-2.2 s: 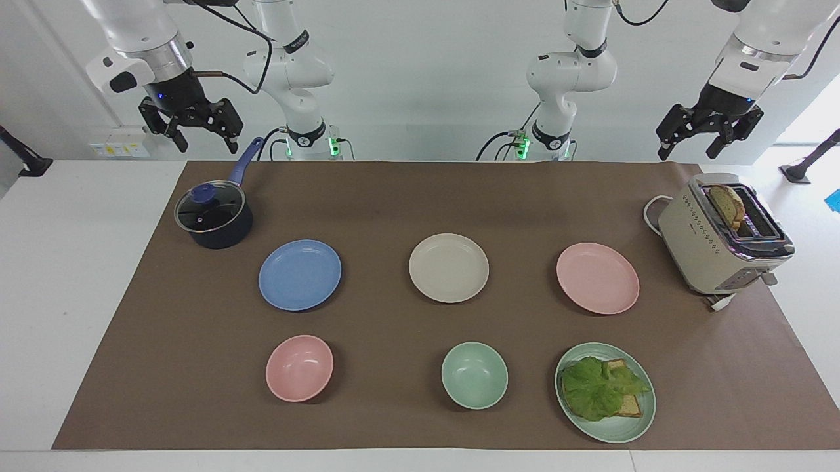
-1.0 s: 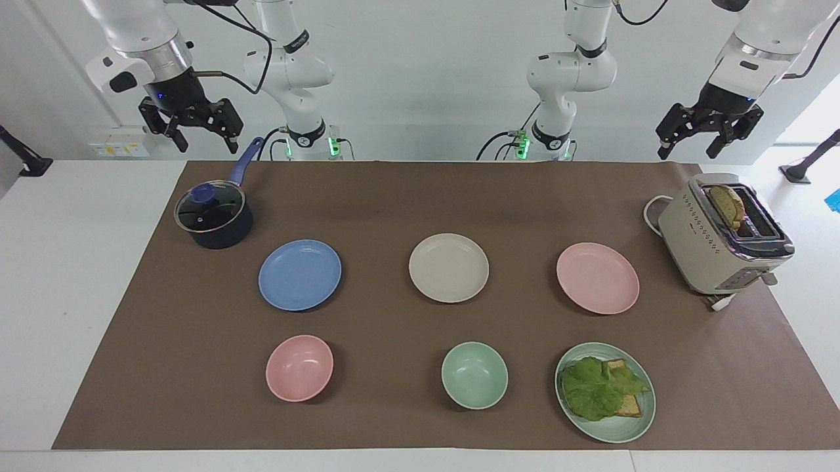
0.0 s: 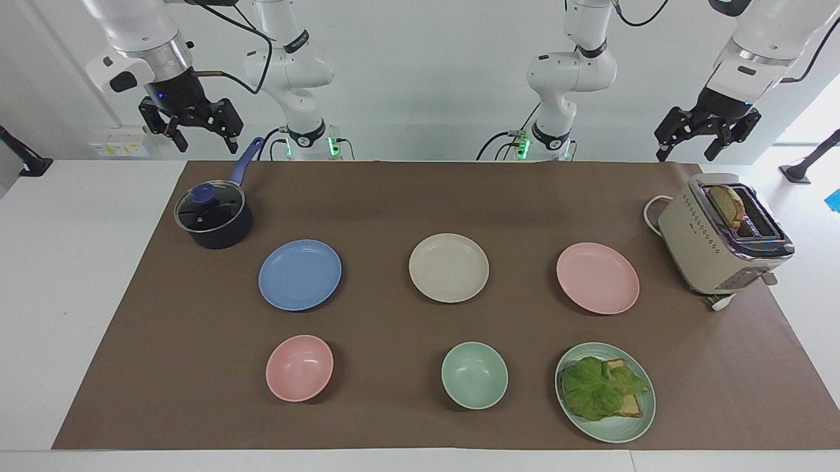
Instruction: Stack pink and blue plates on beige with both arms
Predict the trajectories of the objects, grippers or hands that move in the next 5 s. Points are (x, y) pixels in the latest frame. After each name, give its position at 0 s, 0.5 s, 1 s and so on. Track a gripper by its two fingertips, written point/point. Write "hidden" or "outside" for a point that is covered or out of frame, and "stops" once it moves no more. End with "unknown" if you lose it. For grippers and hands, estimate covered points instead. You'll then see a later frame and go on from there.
pink plate: (597, 278) (597, 278) (597, 278) (597, 278) (597, 278) (597, 278) (598, 278) (596, 274) (574, 265) (527, 255) (485, 253)
robot's left gripper: (663, 158)/(708, 156) (655, 202)/(698, 199) (654, 245)/(692, 241) (641, 273)/(676, 268) (626, 273)/(659, 268) (623, 274)/(652, 270) (635, 274)/(637, 273) (635, 270)/(637, 269) (618, 255)/(620, 255) (563, 246)/(565, 246) (525, 244)/(527, 244)

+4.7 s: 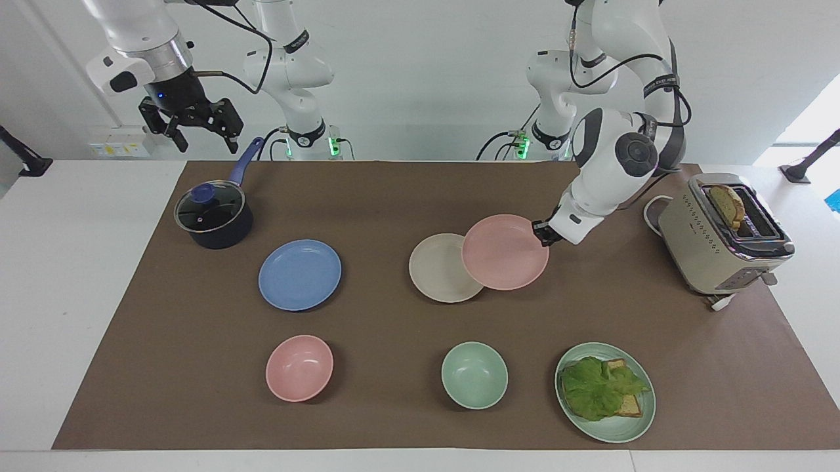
pink plate: (505, 252) (465, 254) (454, 262) stops
blue plate: (299, 274) (299, 274) (299, 274) (299, 274) (299, 274) (299, 274) (299, 274) (299, 274) (300, 274) (303, 268) (310, 251)
robot's left gripper: (546, 245)/(547, 244) (505, 248)/(507, 248) (492, 256)/(494, 256) (484, 257)/(497, 257) (483, 258)/(517, 257) (554, 239)/(593, 238) (609, 208)/(651, 207) (640, 182)/(683, 182) stops
robot's right gripper: (186, 148)/(233, 150) (186, 148)/(233, 150) (186, 148)/(233, 150) (186, 148)/(233, 150) (190, 158)/(236, 159) (226, 226)/(268, 225) (240, 264)/(277, 263) (242, 272)/(277, 272) (254, 275)/(272, 274) (261, 275)/(263, 275) (252, 254)/(253, 254)

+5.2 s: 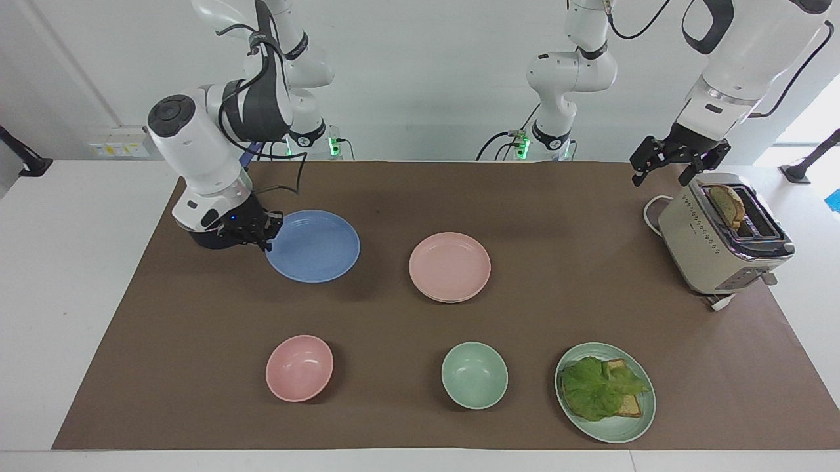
blue plate: (312, 245) (383, 243) (432, 245) (448, 258) (447, 264) stops
robot's right gripper: (267, 248)/(269, 248) (337, 243)/(338, 243) (405, 249)/(406, 248) (406, 261)/(408, 260) (407, 264)/(408, 264) (408, 267)/(410, 267) (397, 270)/(417, 268) (330, 270)/(370, 269) (301, 242)/(343, 245) (273, 199)/(320, 203) (219, 165)/(264, 173)

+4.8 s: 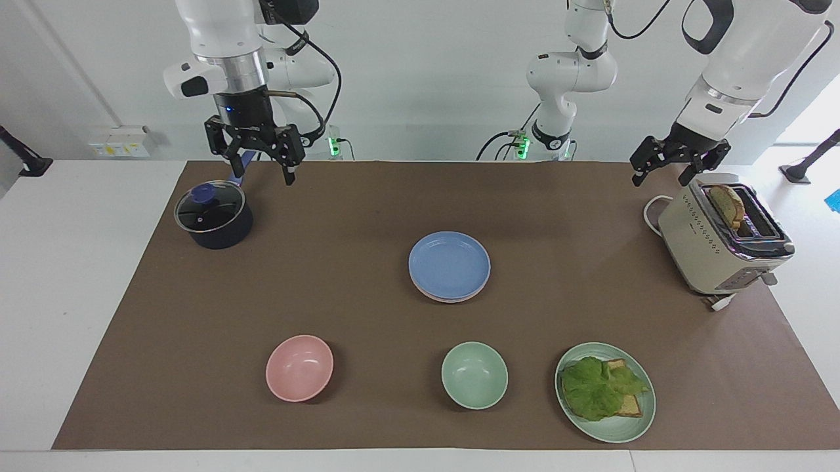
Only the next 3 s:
robot's right gripper: (245, 177)/(292, 183) (177, 151)/(220, 162) (176, 158)/(223, 161) stops

